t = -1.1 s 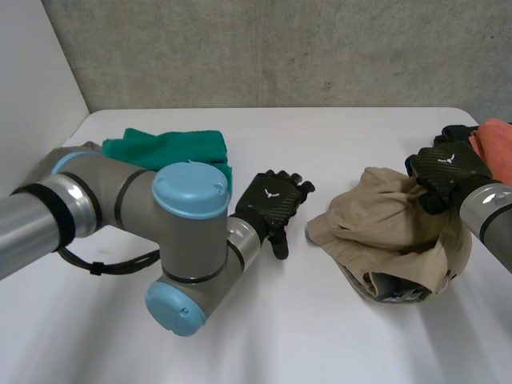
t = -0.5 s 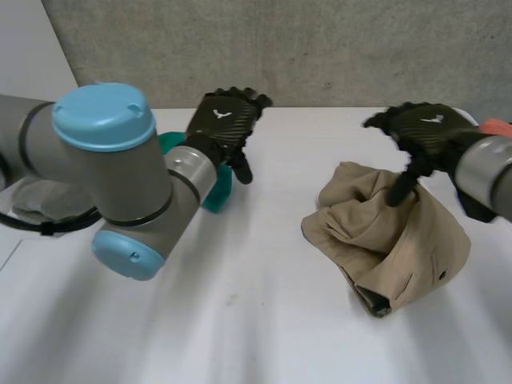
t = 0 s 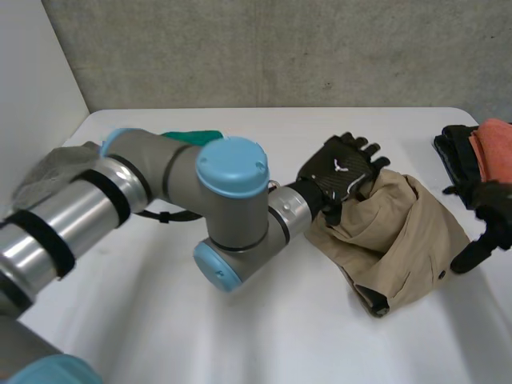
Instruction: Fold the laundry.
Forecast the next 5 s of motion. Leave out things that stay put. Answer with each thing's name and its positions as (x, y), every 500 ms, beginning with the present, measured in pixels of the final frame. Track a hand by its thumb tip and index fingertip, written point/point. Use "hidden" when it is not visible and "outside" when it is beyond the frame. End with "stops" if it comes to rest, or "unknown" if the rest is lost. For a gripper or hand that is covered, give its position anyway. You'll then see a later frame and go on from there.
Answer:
khaki shorts: (387, 235) (380, 172) (290, 208) (290, 208) (293, 207) (298, 203) (302, 196) (300, 74) (295, 154) (286, 264) (276, 276)
green towel: (174, 166) (174, 166) (174, 166) (174, 166) (174, 166) (174, 166) (174, 166) (174, 166) (171, 170) (168, 175) (168, 176)
left gloved robot hand: (333, 222)/(388, 162) (299, 157)/(322, 120) (254, 262)/(274, 198) (208, 254)/(223, 178) (245, 259)/(250, 206) (233, 213)/(241, 175) (187, 154)/(203, 128) (169, 37)/(186, 22) (171, 189)/(197, 160) (184, 332)/(222, 282) (214, 217)/(252, 169)
right gloved robot hand: (454, 269)/(444, 191) (450, 142)/(442, 106) (361, 146)/(350, 78) (414, 224)/(398, 166) (366, 283)/(347, 232) (374, 231)/(360, 192) (409, 159)/(398, 142) outside outside (422, 311)/(401, 299) (396, 304)/(377, 287)

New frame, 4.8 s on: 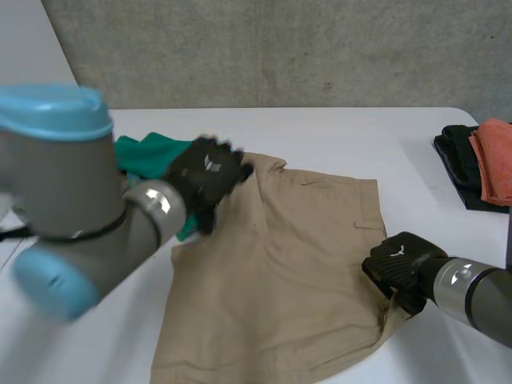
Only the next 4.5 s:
khaki shorts: (276, 276) (276, 276) (268, 262) (262, 262) (259, 262) (259, 263) (258, 264) (258, 262) (259, 252) (259, 250)
green towel: (168, 175) (168, 176) (154, 174) (153, 174) (151, 175) (128, 175) (73, 175) (62, 172) (64, 167) (64, 167)
left gloved robot hand: (207, 230)/(251, 169) (225, 197)/(252, 170) (181, 199)/(195, 172) (161, 191)/(173, 153) (147, 182)/(161, 144) (119, 165)/(135, 129) (55, 138)/(64, 85) (121, 204)/(141, 136) (166, 360)/(191, 309) (173, 347)/(186, 320)
right gloved robot hand: (400, 305)/(380, 288) (390, 302)/(374, 286) (388, 300)/(373, 286) (386, 303)/(369, 289) (384, 308)/(367, 293) (383, 311)/(366, 295) (382, 311)/(364, 295) (381, 294)/(366, 280) (374, 253)/(363, 239) (385, 252)/(374, 237)

